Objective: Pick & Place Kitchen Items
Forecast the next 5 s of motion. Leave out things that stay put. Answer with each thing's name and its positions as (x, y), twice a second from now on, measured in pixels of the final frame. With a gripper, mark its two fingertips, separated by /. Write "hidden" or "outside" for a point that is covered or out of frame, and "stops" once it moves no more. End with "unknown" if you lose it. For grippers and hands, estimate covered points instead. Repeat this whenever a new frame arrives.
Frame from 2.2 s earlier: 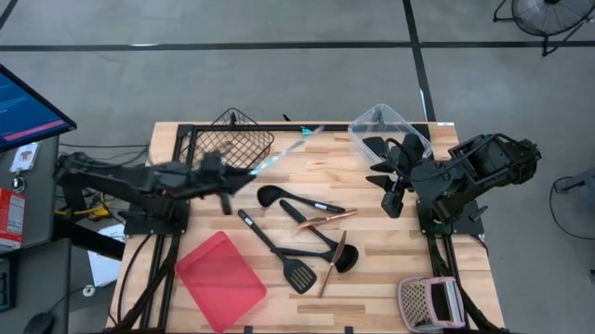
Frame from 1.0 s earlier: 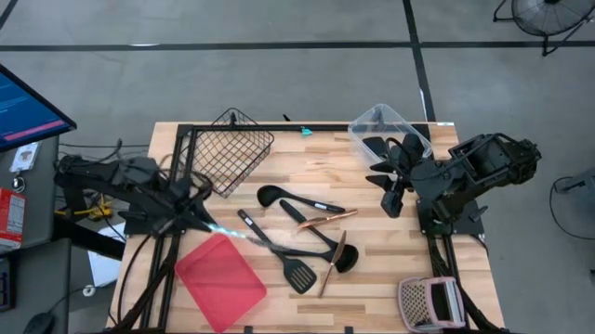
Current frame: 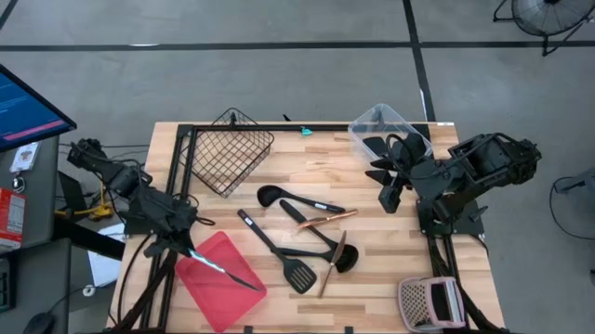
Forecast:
robot's left gripper: (191, 254)/(190, 256) (191, 254)/(190, 256) (193, 257)/(192, 259) (196, 263)/(196, 265) (198, 262)/(197, 265) (202, 258)/(199, 266) (203, 258)/(200, 269) (212, 264)/(207, 274) (234, 252)/(228, 261) (253, 211)/(249, 224) (270, 220)/(265, 237)
robot's right gripper: (366, 172)/(371, 164) (366, 171)/(371, 163) (366, 171)/(371, 163) (366, 171)/(371, 162) (361, 153)/(368, 144) (355, 159)/(361, 150) (354, 161)/(361, 150) (354, 162)/(361, 150) (350, 157)/(357, 145) (349, 161)/(355, 149) (348, 163)/(354, 152)

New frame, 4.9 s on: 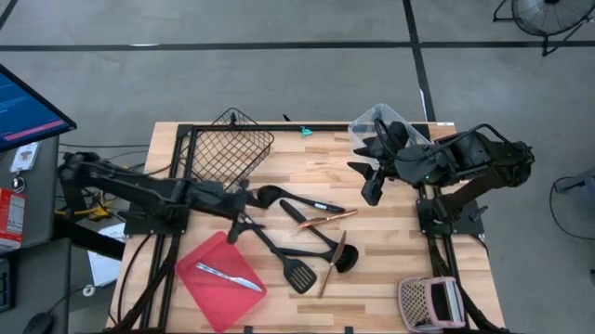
robot's left gripper: (268, 212)/(265, 229) (273, 233)/(265, 249) (274, 235)/(267, 250) (277, 237)/(269, 250) (273, 236)/(265, 249) stops

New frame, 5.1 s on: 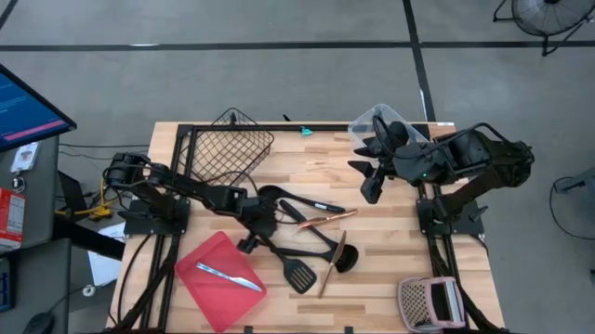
robot's left gripper: (276, 232)/(268, 246) (278, 231)/(270, 246) (278, 230)/(270, 245) (279, 229)/(272, 244) (283, 229)/(275, 243) (283, 228)/(276, 243) (284, 218)/(279, 234) (285, 217)/(280, 234) stops

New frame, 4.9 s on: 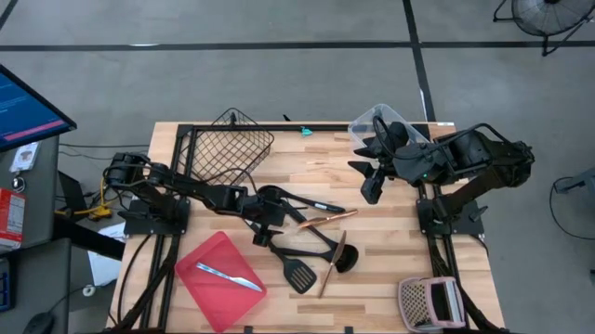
black slotted spatula: (281, 256) (281, 256) (281, 256) (281, 256) (281, 256) (282, 252) (287, 243) (291, 235) (290, 225) (269, 207) (249, 189)
robot's left gripper: (288, 215)/(284, 232) (290, 214)/(286, 232) (288, 224)/(282, 241) (284, 234)/(276, 250) (279, 240)/(271, 256) (275, 242)/(272, 249) (277, 239)/(276, 242) (281, 228)/(279, 231) (282, 221)/(281, 224) (286, 210)/(285, 214) (261, 193)/(260, 196)

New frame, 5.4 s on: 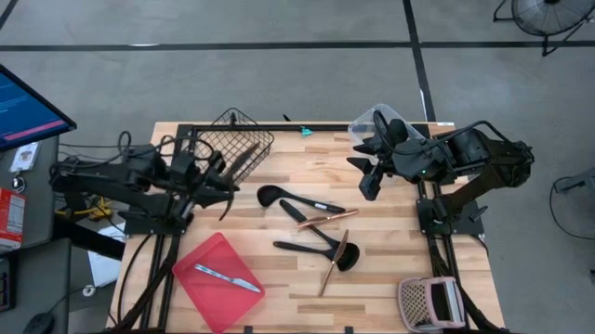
black slotted spatula: (232, 174) (204, 171) (173, 156) (185, 157) (203, 154) (215, 153) (215, 156) (218, 161) (231, 166) stops
robot's left gripper: (235, 192)/(233, 196) (210, 189)/(207, 193) (194, 178)/(190, 182) (208, 178)/(205, 182) (226, 171)/(223, 176) (234, 174)/(232, 178) (237, 176)/(234, 180) (238, 179)/(235, 183) (242, 181)/(240, 185) stops
robot's right gripper: (347, 158)/(354, 148) (347, 158)/(354, 148) (312, 158)/(318, 146) (253, 178)/(254, 163) (247, 197)/(242, 176) (250, 202)/(244, 182) (251, 204)/(246, 189) (251, 201)/(249, 196) (253, 202)/(252, 201) stops

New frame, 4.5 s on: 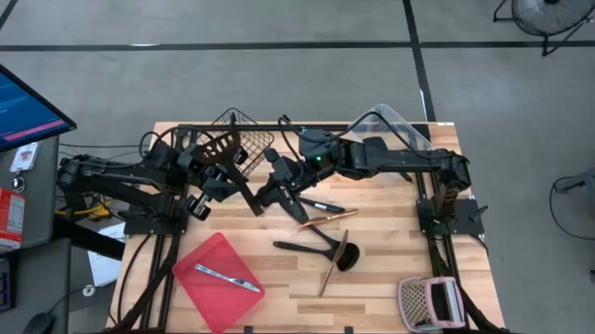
black slotted spatula: (231, 167) (230, 169) (230, 174) (230, 177) (228, 176) (222, 171) (217, 168) (211, 165) (218, 169) (240, 158) (253, 155)
robot's left gripper: (243, 182)/(240, 186) (242, 183)/(240, 185) (241, 183)/(239, 184) (240, 183)/(240, 184) (238, 183)/(237, 183) (229, 175)/(228, 176) (222, 170)/(222, 170) (221, 170)/(221, 170) (221, 176)/(220, 177) (251, 164)/(251, 164) (264, 162)/(263, 162)
robot's right gripper: (253, 202)/(253, 201) (252, 201)/(252, 201) (252, 203)/(250, 197) (255, 211)/(248, 195) (256, 210)/(249, 194) (252, 197)/(249, 181) (253, 194)/(251, 178) (251, 192)/(249, 175) (264, 185)/(262, 168) (278, 164)/(280, 145) (265, 160)/(268, 141)

